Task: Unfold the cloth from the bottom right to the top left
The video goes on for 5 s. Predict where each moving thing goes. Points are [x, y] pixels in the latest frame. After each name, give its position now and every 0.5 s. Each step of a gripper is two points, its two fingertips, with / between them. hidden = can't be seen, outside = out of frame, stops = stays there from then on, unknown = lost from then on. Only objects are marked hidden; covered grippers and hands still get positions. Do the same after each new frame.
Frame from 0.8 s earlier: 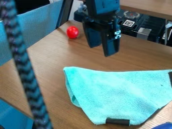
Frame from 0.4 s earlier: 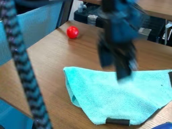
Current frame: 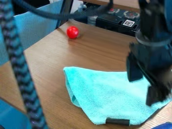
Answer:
turquoise cloth: [116, 93] [116, 93] [116, 93] [116, 93] [116, 93] [116, 93] [116, 93] [116, 94] [115, 93] [115, 90] [115, 86]
black robot gripper: [135, 80]/[154, 104] [130, 92]/[150, 115] [124, 105]/[146, 125] [122, 110]/[143, 128] [121, 111]/[142, 128] [120, 112]/[141, 128] [120, 116]/[135, 128] [122, 119]/[129, 124] [118, 104]/[122, 106] [112, 80]/[115, 82] [111, 65]/[115, 66]

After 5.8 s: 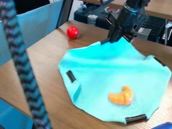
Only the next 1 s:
black robot gripper: [110, 40]/[114, 42] [108, 40]/[111, 42] [103, 41]/[107, 42]

